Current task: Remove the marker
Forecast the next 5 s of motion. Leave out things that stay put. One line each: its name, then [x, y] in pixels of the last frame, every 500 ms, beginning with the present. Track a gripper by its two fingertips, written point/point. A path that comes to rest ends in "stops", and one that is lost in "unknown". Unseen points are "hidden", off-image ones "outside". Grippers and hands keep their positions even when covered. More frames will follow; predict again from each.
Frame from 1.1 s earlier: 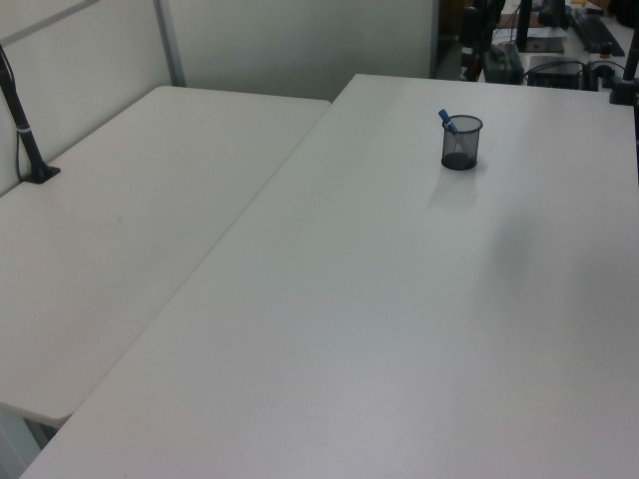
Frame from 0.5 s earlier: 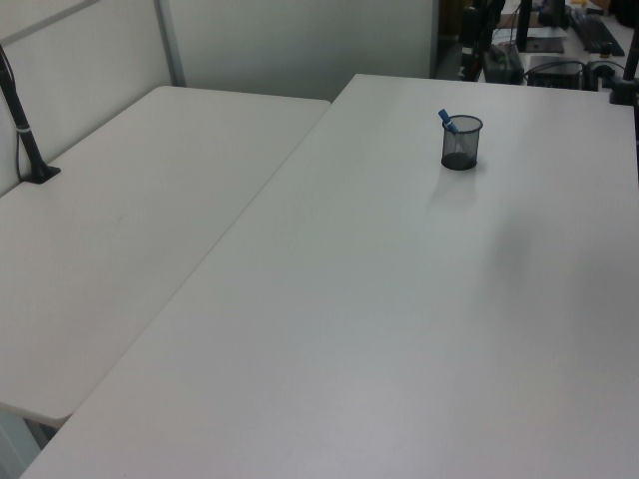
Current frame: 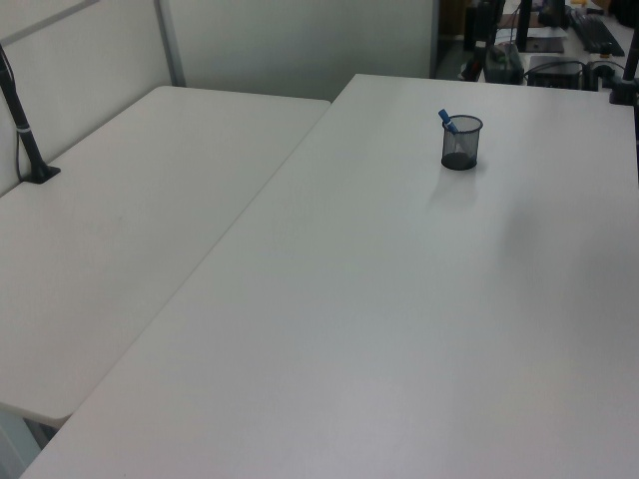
blue and white marker: [457, 136] [457, 136] [457, 136] [457, 136] [459, 134] [475, 111] [488, 99] [463, 150] [437, 210] [428, 242] [428, 242]
black mesh pen holder: [461, 143] [461, 143] [461, 143] [462, 142] [462, 140] [469, 143] [477, 146] stops
gripper: [488, 44]/[479, 59] [475, 50]/[467, 69] [458, 82]/[447, 102] [451, 106]/[441, 123] [443, 115]/[440, 119] [452, 87]/[449, 90] [473, 67]/[472, 69] [437, 134]/[435, 137] [405, 208]/[403, 212] [403, 221]/[397, 230] [407, 172]/[388, 191]

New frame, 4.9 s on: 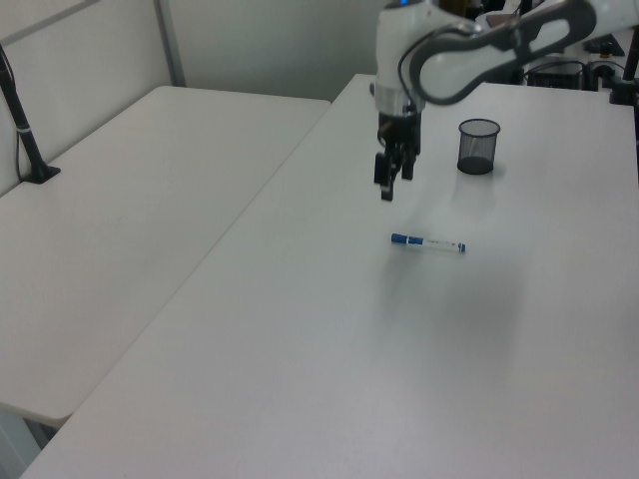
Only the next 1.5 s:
gripper: [405, 187]/[386, 207] [460, 83]/[438, 98] [504, 44]/[482, 57] [494, 43]/[479, 57]

